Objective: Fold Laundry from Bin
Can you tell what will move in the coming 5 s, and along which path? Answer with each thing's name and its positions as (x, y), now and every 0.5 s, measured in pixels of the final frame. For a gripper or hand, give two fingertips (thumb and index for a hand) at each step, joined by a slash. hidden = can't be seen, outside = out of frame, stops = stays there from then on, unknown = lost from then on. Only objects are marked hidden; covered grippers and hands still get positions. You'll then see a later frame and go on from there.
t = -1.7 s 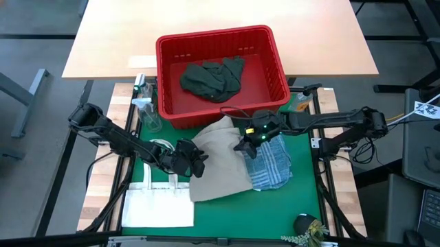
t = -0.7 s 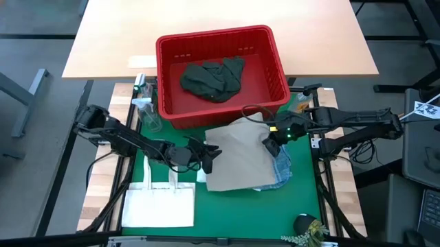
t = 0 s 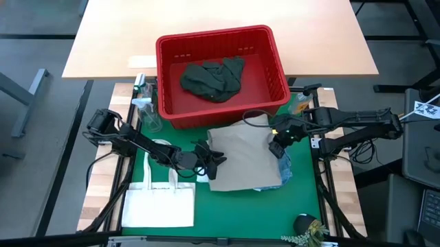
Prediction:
robot's left gripper: (224, 155)/(227, 159) (225, 155)/(227, 159) (229, 144)/(231, 149) (231, 130)/(234, 134) (222, 130)/(226, 133) (222, 132)/(226, 135) (227, 135)/(230, 138) (227, 151)/(230, 155) (227, 167)/(230, 172) (226, 170)/(229, 174) (231, 164)/(233, 169)
robot's right gripper: (270, 144)/(270, 144) (271, 147)/(275, 142) (282, 135)/(287, 128) (265, 137)/(268, 129) (267, 143)/(270, 135) (268, 143)/(271, 135) (268, 147)/(270, 139) (270, 164)/(270, 155) (269, 172)/(269, 163) stops

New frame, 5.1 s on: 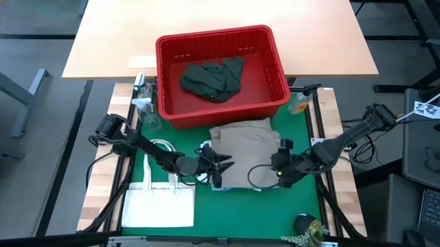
black teleoperation controller: hidden hidden hidden hidden hidden hidden hidden (184, 230) (184, 223) (186, 221) (189, 220)
human hand: outside outside outside outside outside outside outside (201, 235)/(190, 230) (202, 232)/(191, 226) (201, 229)/(191, 223) (202, 227)/(193, 221)
robot's left gripper: (232, 159)/(234, 164) (233, 134)/(236, 138) (229, 131)/(233, 135) (231, 130)/(234, 133) (237, 124)/(239, 128) (236, 118)/(238, 123) (241, 77)/(245, 82) (215, 51)/(219, 54) (216, 70)/(220, 72) (216, 75)/(220, 77) (219, 78)/(222, 81)
robot's right gripper: (270, 169)/(271, 159) (269, 141)/(273, 132) (267, 138)/(272, 131) (266, 143)/(270, 136) (261, 143)/(264, 134) (266, 136)/(269, 128) (268, 133)/(271, 124) stops

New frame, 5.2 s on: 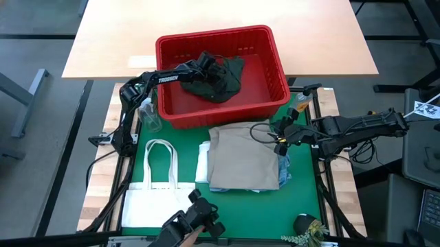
dark green buttoned shirt: (214, 80) (215, 79) (221, 72) (227, 66) (221, 71) (198, 95) (192, 118) (197, 128) (199, 128) (199, 128) (204, 129)
robot's left gripper: (221, 78)/(224, 81) (226, 74)/(226, 74) (240, 48)/(240, 48) (242, 13)/(242, 13) (233, 18)/(233, 18) (173, 28)/(173, 28) (180, 100)/(180, 100) (198, 101)/(198, 101) (206, 102)/(206, 102) (211, 102)/(211, 102) (210, 107)/(210, 107)
robot's right gripper: (268, 133)/(271, 125) (268, 133)/(271, 125) (268, 132)/(272, 124) (276, 113)/(282, 104) (287, 96)/(295, 87) (281, 96)/(287, 86) (272, 109)/(276, 97) (244, 121)/(246, 108) (232, 130)/(230, 118) (222, 135)/(220, 124) (234, 122)/(233, 121)

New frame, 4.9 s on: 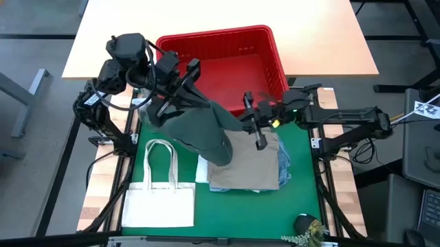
dark green buttoned shirt: (199, 130) (227, 125) (242, 138) (253, 157) (253, 156) (246, 141) (238, 127) (241, 126) (238, 136) stops
robot's left gripper: (211, 105)/(211, 105) (217, 103)/(217, 103) (231, 104)/(231, 104) (216, 138)/(216, 138) (207, 122)/(207, 122) (225, 78)/(225, 78) (228, 63)/(228, 63) (235, 61)/(236, 62) (231, 55)/(233, 58) (235, 86)/(237, 90) (223, 113)/(223, 116)
robot's right gripper: (227, 124)/(227, 124) (280, 108)/(280, 108) (322, 111)/(322, 110) (328, 135)/(328, 134) (334, 150)/(334, 150) (296, 107)/(296, 107) (295, 87)/(295, 87) (298, 70)/(298, 70) (287, 63)/(287, 63) (284, 64)/(285, 63) (292, 60)/(297, 53)

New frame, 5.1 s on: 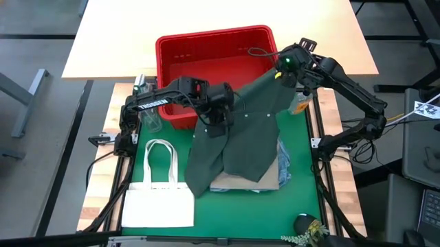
robot's left gripper: (223, 115)/(223, 119) (224, 127)/(224, 131) (223, 147)/(223, 150) (219, 162)/(219, 165) (216, 176)/(216, 180) (222, 182)/(222, 186) (225, 184)/(225, 188) (224, 185)/(224, 189) (224, 185)/(224, 189) (224, 186)/(224, 190) (206, 199)/(206, 202)
robot's right gripper: (292, 61)/(296, 53) (282, 71)/(282, 62) (266, 99)/(267, 93) (271, 150)/(268, 143) (260, 173)/(262, 164) (256, 177)/(256, 169) (250, 184)/(250, 175) (243, 179)/(245, 171) (242, 177)/(243, 169) (242, 171)/(242, 168) (253, 175)/(253, 174)

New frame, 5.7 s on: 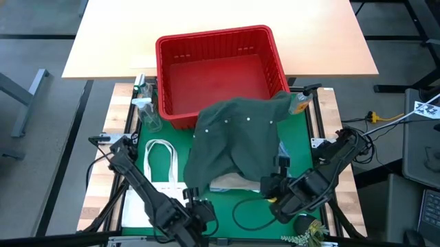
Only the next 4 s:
robot's left gripper: (207, 211)/(208, 218) (204, 208)/(207, 216) (204, 201)/(208, 208) (198, 192)/(201, 198) (200, 193)/(201, 194) (201, 198)/(201, 198) (200, 198)/(200, 198) (198, 193)/(199, 197) (183, 184)/(185, 186)
robot's right gripper: (266, 182)/(266, 181) (267, 182)/(267, 182) (267, 183)/(267, 183) (268, 185)/(268, 185) (269, 186)/(269, 185) (272, 183)/(272, 183) (275, 182)/(275, 181) stops

